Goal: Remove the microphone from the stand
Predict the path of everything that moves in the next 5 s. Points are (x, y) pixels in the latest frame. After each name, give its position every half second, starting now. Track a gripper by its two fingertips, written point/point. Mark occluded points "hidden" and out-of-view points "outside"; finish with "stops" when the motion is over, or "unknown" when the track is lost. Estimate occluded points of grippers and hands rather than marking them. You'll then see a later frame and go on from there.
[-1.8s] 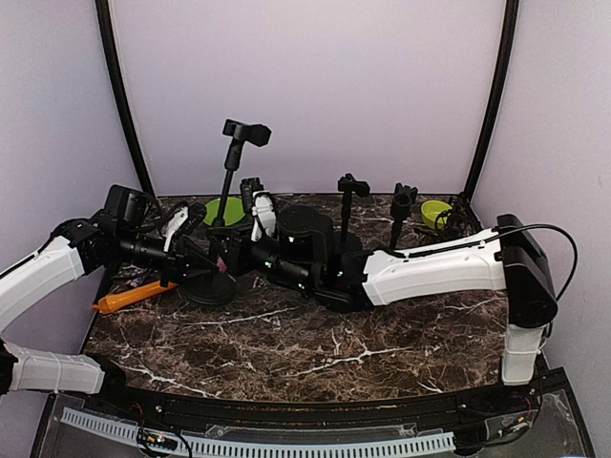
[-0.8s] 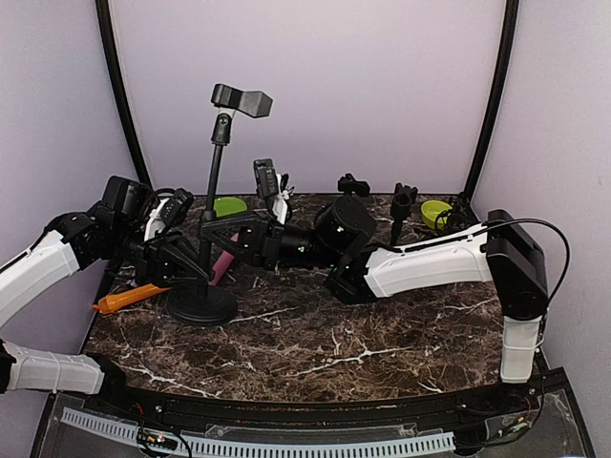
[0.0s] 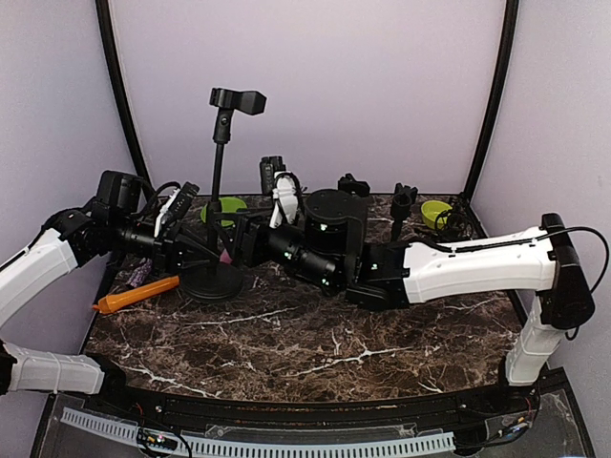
black microphone stand: (215, 210) (216, 211) (215, 212) (211, 199) (210, 189) (215, 190) (214, 189) (213, 190) (204, 194) (198, 199) (204, 193)
robot's left gripper: (219, 255)/(218, 260) (218, 254)/(218, 259) (218, 258)/(215, 263) (208, 252)/(202, 255) (209, 245)/(203, 248) (214, 237)/(213, 242) (215, 233)/(216, 238) (216, 235)/(216, 239) (210, 247)/(206, 251) (202, 256)/(195, 259) (214, 237)/(211, 241)
robot's right gripper: (212, 219)/(236, 214) (204, 215)/(214, 212) (202, 218)/(209, 215) (201, 205)/(201, 202) (197, 210)/(195, 204) (210, 204)/(234, 202) (200, 198)/(217, 196) (201, 201)/(211, 198) (190, 208)/(193, 205) (194, 213)/(190, 211) (199, 200)/(212, 197)

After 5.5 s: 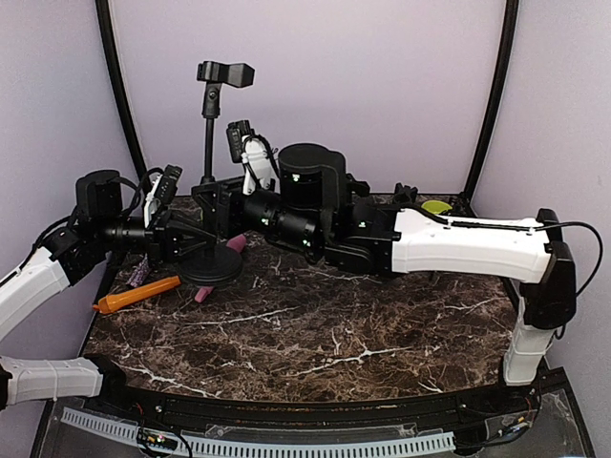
black microphone stand: (209, 188) (212, 195) (210, 208) (279, 223) (303, 231) (306, 235) stops
robot's left gripper: (215, 234)/(214, 239) (214, 244)/(211, 248) (217, 239)/(203, 254) (209, 226)/(216, 249) (197, 220)/(208, 244) (195, 219)/(206, 246) (191, 218)/(202, 243) (187, 223)/(198, 243) (183, 220)/(193, 242) stops
robot's right gripper: (193, 194)/(205, 191) (196, 201)/(202, 198) (198, 211)/(200, 209) (271, 229)/(279, 225) (296, 232)/(304, 230) (293, 244)/(325, 235) (304, 216)/(341, 202) (293, 144)/(324, 140) (296, 172)/(314, 168) (291, 161)/(326, 156) (304, 162)/(329, 159)

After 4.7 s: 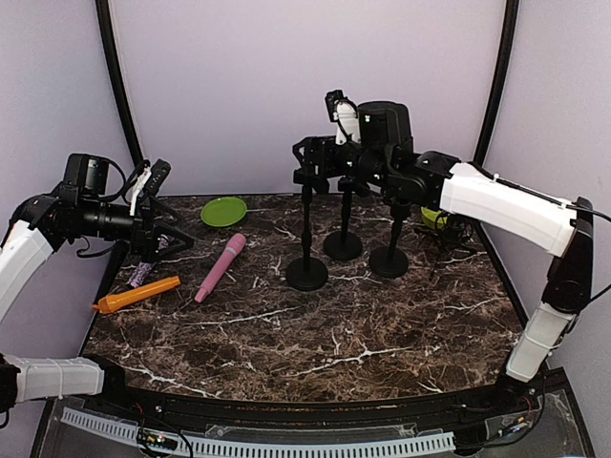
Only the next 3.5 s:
black microphone stand: (306, 235) (306, 236) (306, 242) (306, 246) stops
robot's left gripper: (183, 219)/(192, 242) (181, 219)/(190, 242) (181, 219)/(190, 242) (181, 219)/(190, 242) (175, 224)/(191, 244) (154, 265)/(178, 275) (153, 257)/(180, 266) (150, 246)/(177, 254)
robot's right gripper: (296, 150)/(329, 146) (304, 164)/(328, 160) (309, 180)/(329, 177) (307, 198)/(327, 195) (308, 182)/(348, 176) (426, 217)/(467, 225) (487, 241)/(521, 259) (481, 238)/(514, 249)

